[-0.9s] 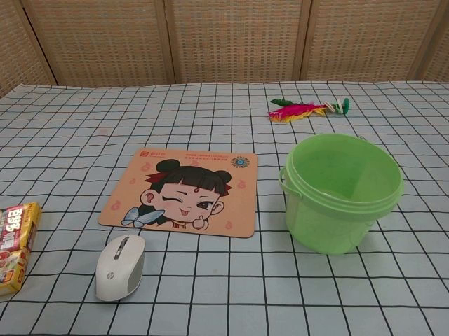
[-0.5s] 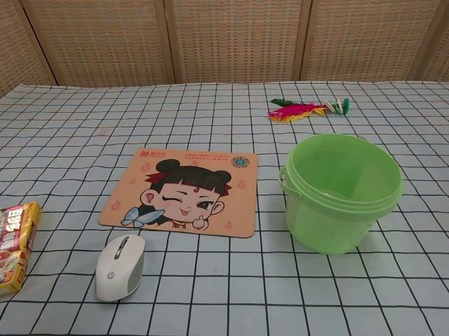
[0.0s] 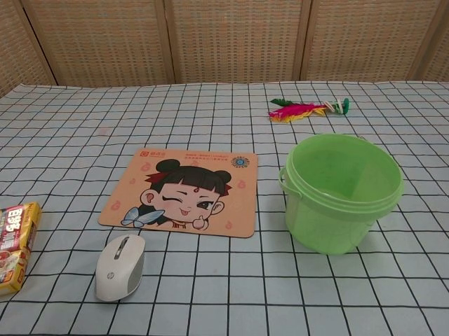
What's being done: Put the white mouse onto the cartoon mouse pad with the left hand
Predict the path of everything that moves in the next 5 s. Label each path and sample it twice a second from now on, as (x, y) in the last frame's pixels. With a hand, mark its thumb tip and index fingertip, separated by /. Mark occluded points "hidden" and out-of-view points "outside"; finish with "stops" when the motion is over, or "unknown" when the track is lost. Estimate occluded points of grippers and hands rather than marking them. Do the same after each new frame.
white computer mouse: (121, 267) (121, 267) (121, 267) (121, 267) (121, 267) (125, 265) (126, 220) (144, 187) (171, 184) (185, 182) (188, 183)
left robot hand: outside (0, 182)/(65, 124) (37, 232)/(108, 188) (70, 259)/(143, 227) (85, 273)/(153, 249) (99, 273)/(150, 256) (103, 228)/(147, 215) (125, 194)/(163, 184) (155, 188)/(190, 179) (165, 180)/(209, 173) (149, 167)/(197, 155)

